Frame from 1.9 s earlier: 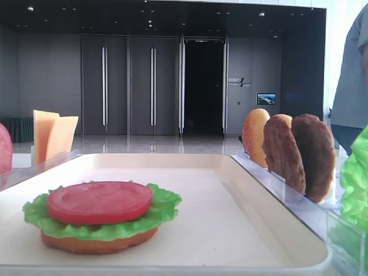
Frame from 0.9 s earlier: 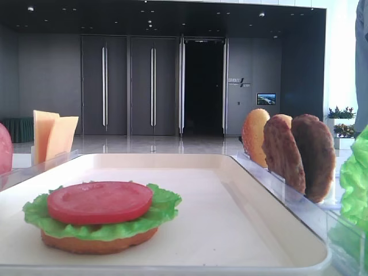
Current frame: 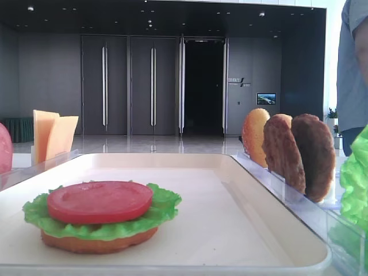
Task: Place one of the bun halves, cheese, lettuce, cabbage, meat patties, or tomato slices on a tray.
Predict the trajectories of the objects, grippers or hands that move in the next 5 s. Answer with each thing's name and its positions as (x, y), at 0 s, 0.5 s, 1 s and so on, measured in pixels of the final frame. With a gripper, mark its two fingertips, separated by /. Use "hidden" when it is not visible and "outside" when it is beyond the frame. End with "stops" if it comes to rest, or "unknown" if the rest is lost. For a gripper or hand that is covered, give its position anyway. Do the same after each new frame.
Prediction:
black robot gripper: outside outside outside (263, 56)/(307, 63) (241, 86)/(288, 93) (262, 95)/(309, 100) (256, 102)/(303, 108) (250, 109)/(298, 116) (249, 120)/(297, 125) (250, 129)/(299, 133) (243, 127)/(291, 129)

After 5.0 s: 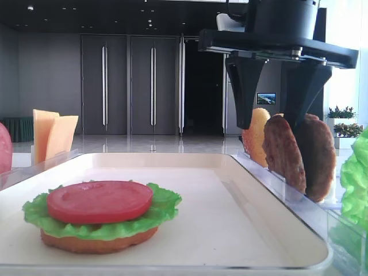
brown meat patty: (284, 158) (284, 158) (284, 158) (286, 147) (290, 127) (294, 108) (287, 67) (219, 35) (69, 21) (26, 51) (52, 101)
black robot gripper: (243, 127)/(291, 129) (243, 127)/(289, 129) (248, 127)/(284, 129) (258, 115)/(285, 117) (268, 95)/(291, 96) (277, 75)/(297, 74) outside outside outside (78, 25)/(92, 55) (86, 45)/(101, 72)

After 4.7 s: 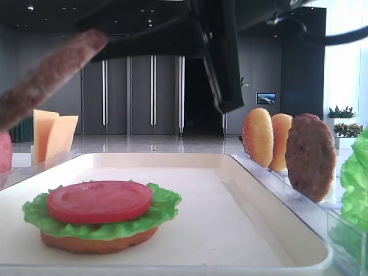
brown meat patty: (43, 84) (60, 115) (76, 146) (85, 162) (86, 165) (89, 178) (93, 191) stops
black robot gripper: (78, 25)/(92, 55) (92, 61)/(107, 86) (106, 97)/(123, 116) (113, 116)/(131, 132) (109, 108)/(132, 134) (118, 90)/(146, 127) (173, 65)/(201, 91) outside outside outside outside

